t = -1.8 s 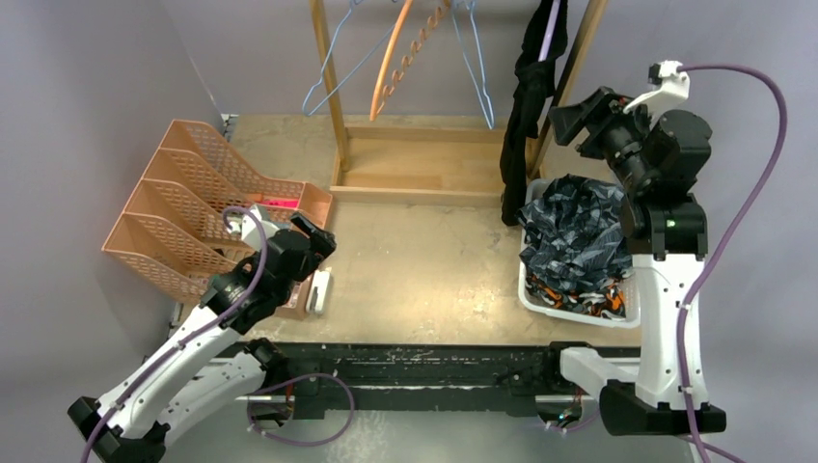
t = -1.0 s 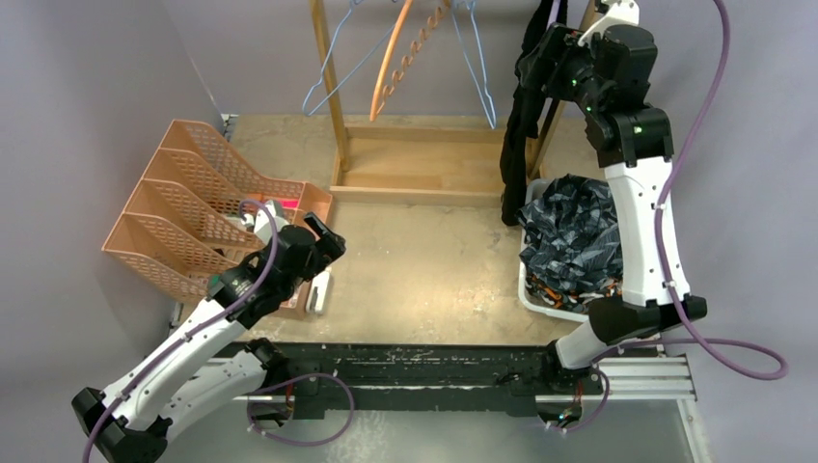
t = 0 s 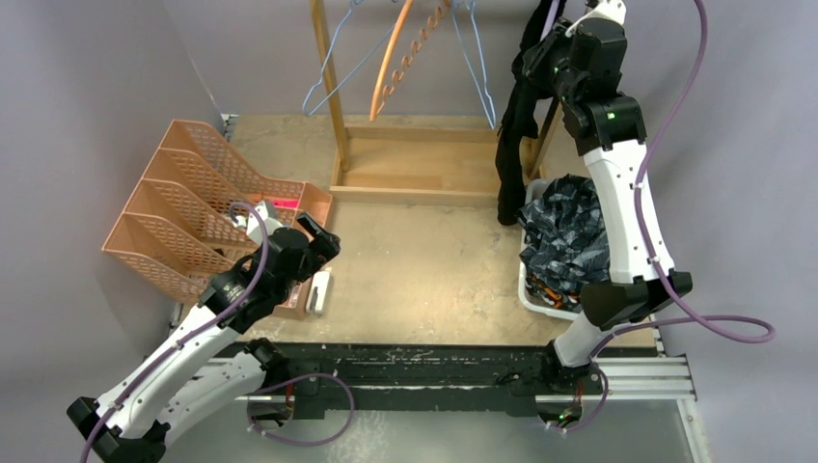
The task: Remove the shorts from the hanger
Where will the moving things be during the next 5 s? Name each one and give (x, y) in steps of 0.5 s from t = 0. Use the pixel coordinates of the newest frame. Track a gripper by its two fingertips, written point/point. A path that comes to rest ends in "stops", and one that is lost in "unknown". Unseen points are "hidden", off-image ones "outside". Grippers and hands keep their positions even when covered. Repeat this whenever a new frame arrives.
black shorts: (524, 105) (522, 105) (518, 110) (515, 115) (515, 115) (516, 120) (515, 156) (511, 217) (507, 230) (484, 221) (454, 225)
lilac plastic hanger: (544, 23) (539, 22) (536, 21) (536, 20) (535, 19) (539, 23) (537, 66) (517, 152) (495, 205) (458, 220) (419, 228)
robot's left gripper: (305, 261)/(335, 238) (305, 261)/(335, 238) (302, 261)/(333, 238) (301, 258)/(332, 235) (301, 258)/(332, 235) (302, 259)/(333, 235) (303, 258)/(334, 235) (307, 258)/(337, 236) (318, 257)/(347, 235) (327, 251)/(353, 231) (358, 242)/(379, 228)
robot's right gripper: (529, 53)/(536, 56) (531, 52)/(535, 54) (528, 50)/(532, 52) (531, 47)/(534, 50) (530, 39)/(533, 42) (534, 37)/(536, 40) (536, 72)/(539, 74) (517, 166)/(519, 167) (501, 234)/(503, 235) (472, 244)/(474, 244) (439, 251)/(440, 250)

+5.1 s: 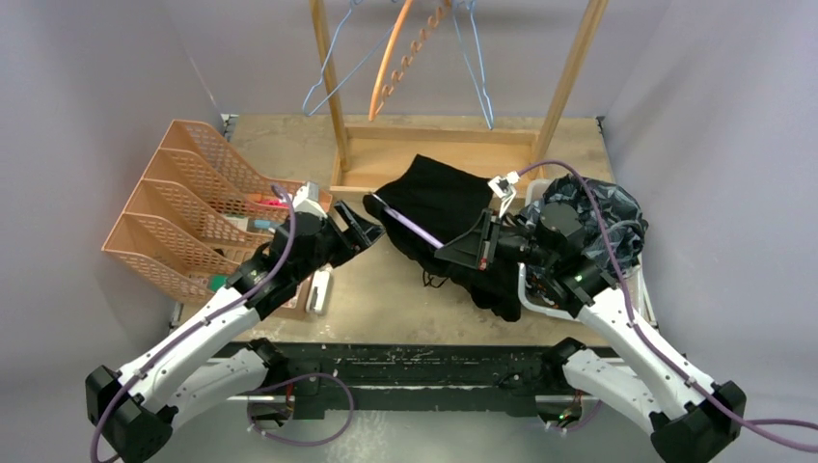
black shorts: (450, 226) (447, 229) (445, 230) (445, 233) (433, 248) (424, 254) (421, 255) (419, 256) (419, 255) (416, 252) (413, 252)
lilac plastic hanger: (414, 229) (411, 229) (408, 228) (408, 229) (392, 242) (383, 249) (382, 250) (381, 250) (382, 250) (380, 252) (370, 256)
robot's left gripper: (360, 242)/(382, 228) (373, 228)/(383, 224) (372, 220)/(382, 217) (378, 220)/(380, 220) (374, 217)/(376, 217) (378, 221)/(380, 221) (377, 225)/(379, 225) (376, 226)/(378, 225) (376, 226)/(377, 225) (349, 209)/(351, 209) (326, 199)/(328, 199)
robot's right gripper: (436, 252)/(437, 251) (429, 254)/(430, 254) (429, 249)/(430, 248) (428, 249)/(429, 249) (425, 253)/(431, 250) (384, 263)/(390, 259) (370, 277)/(380, 273) (376, 278)/(386, 275) (379, 272)/(380, 271) (385, 285)/(385, 285) (384, 297)/(384, 296)

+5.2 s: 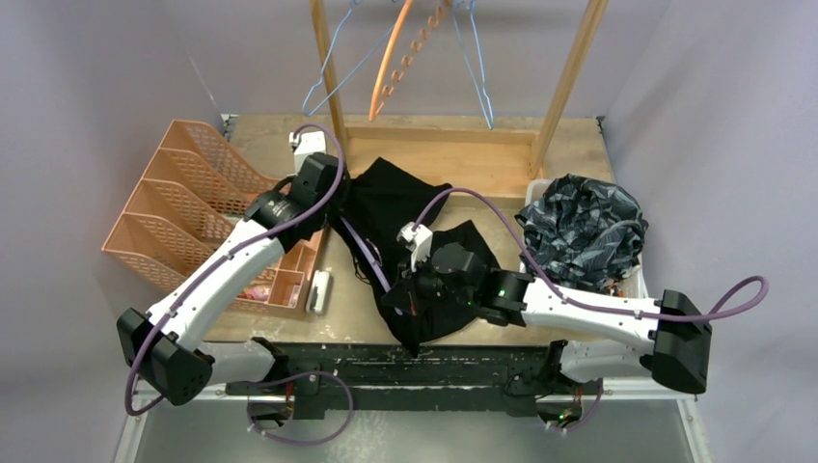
black shorts: (412, 252) (409, 252) (408, 252) (407, 252) (414, 255) (415, 256) (415, 257) (415, 258) (419, 260) (425, 260) (431, 260)
lilac plastic hanger: (366, 257) (362, 256) (366, 248) (371, 240) (383, 235) (404, 231) (414, 236) (423, 241) (453, 243) (475, 230) (493, 218)
robot's left gripper: (321, 200)/(323, 200) (310, 201)/(312, 200) (298, 202)/(299, 202) (312, 220)/(314, 219) (337, 246)/(350, 244) (343, 257)/(359, 253) (375, 282)/(394, 280) (389, 302)/(405, 301) (392, 318)/(398, 319) (388, 312)/(400, 313) (417, 307)/(436, 309)
robot's right gripper: (384, 301)/(384, 300) (390, 308)/(391, 308) (394, 310)/(395, 309) (402, 301)/(402, 301) (393, 283)/(393, 283) (399, 272)/(400, 272) (397, 274)/(398, 274) (405, 274)/(405, 274) (437, 266)/(438, 267) (456, 255)/(457, 255) (474, 245)/(475, 245)

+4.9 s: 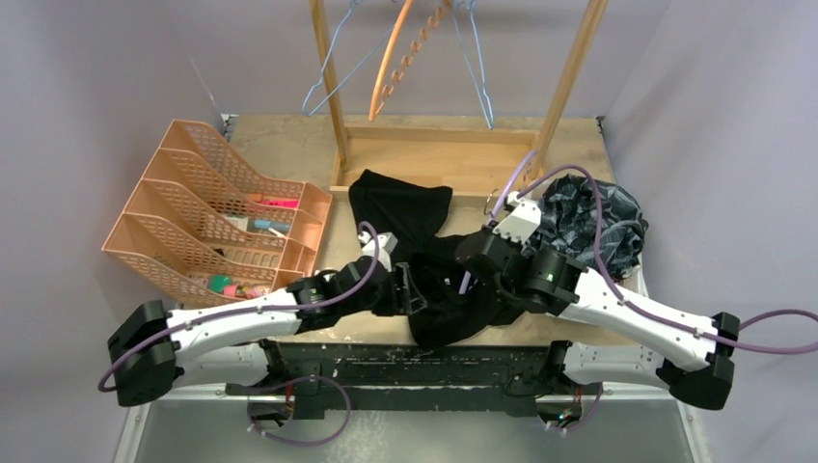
lilac plastic hanger: (495, 219) (492, 220) (493, 224) (481, 224) (468, 234) (469, 235) (464, 240) (457, 226) (454, 221) (432, 223) (451, 228)
robot's left gripper: (406, 303)/(425, 303) (442, 316)/(458, 321) (407, 295)/(426, 298) (440, 281)/(464, 289) (448, 277)/(466, 284) (464, 265)/(466, 266) (462, 263)/(465, 264) (455, 237)/(458, 237) (457, 233)/(460, 232) (451, 224)/(453, 223) (435, 228)/(460, 216)
robot's right gripper: (475, 247)/(475, 247) (465, 239)/(466, 240) (480, 236)/(481, 236) (468, 235)/(469, 235) (462, 239)/(462, 239) (461, 241)/(462, 241) (458, 233)/(477, 239) (461, 271)/(476, 269) (446, 261)/(465, 258) (445, 261)/(447, 261) (463, 269)/(465, 268)

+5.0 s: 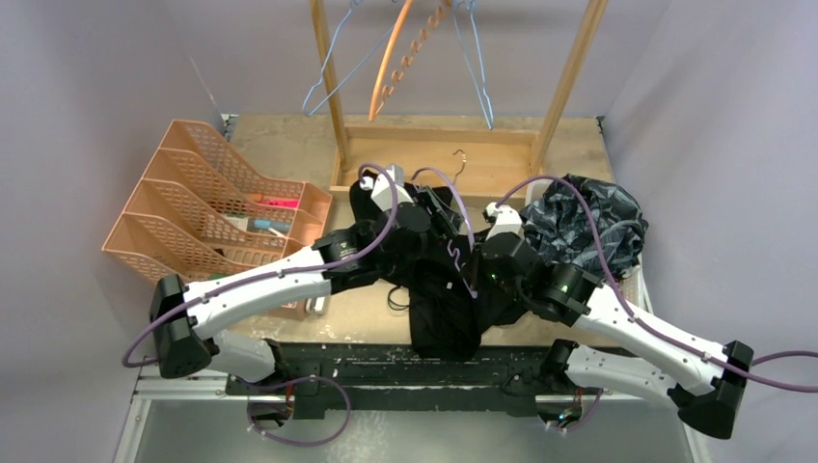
lilac plastic hanger: (451, 228) (494, 208) (520, 150) (522, 93) (521, 54) (521, 35) (520, 38) (522, 38) (516, 36) stops
robot's left gripper: (434, 228)/(460, 216) (395, 232)/(423, 219) (375, 253)/(403, 241) (374, 253)/(403, 241) (369, 254)/(401, 242) stops
robot's right gripper: (463, 269)/(466, 269) (493, 249)/(496, 249) (518, 207)/(521, 207) (519, 150)/(522, 150) (524, 111)/(528, 111) (524, 96)/(527, 96) (521, 103)/(525, 103) (531, 106)/(534, 106) (520, 103)/(523, 102) (512, 130)/(538, 129) (505, 221)/(533, 223)

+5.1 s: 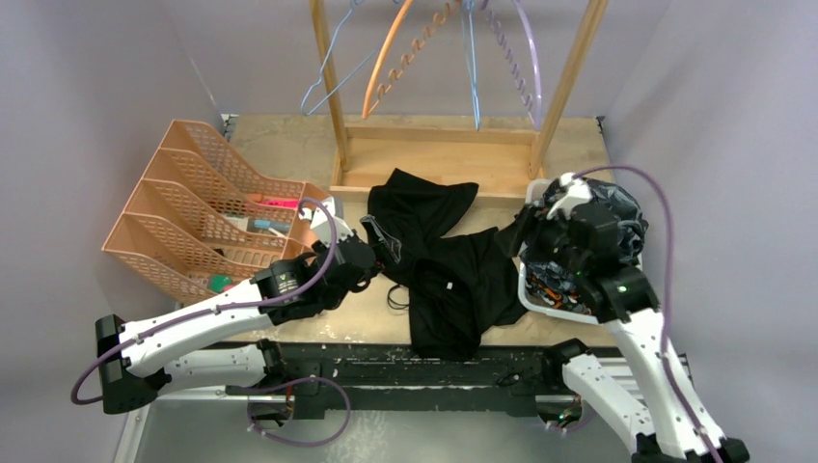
black shorts: (442, 261) (442, 261) (442, 261) (442, 261) (438, 259) (431, 256) (444, 265) (457, 274) (450, 285) (451, 290) (452, 294)
robot's left gripper: (364, 256)/(397, 242) (348, 252)/(379, 236) (333, 253)/(363, 235) (333, 254)/(363, 236) (337, 255)/(367, 237) (335, 255)/(365, 237) (333, 257)/(363, 239) (329, 259)/(359, 240) stops
robot's right gripper: (496, 234)/(521, 235) (436, 297)/(463, 293) (422, 291)/(455, 285) (431, 288)/(467, 282) (432, 286)/(467, 281) (434, 279)/(436, 279) (438, 252)/(439, 252) (462, 257)/(462, 256) (437, 265)/(470, 263) (425, 281)/(460, 276) (455, 279)/(458, 278)

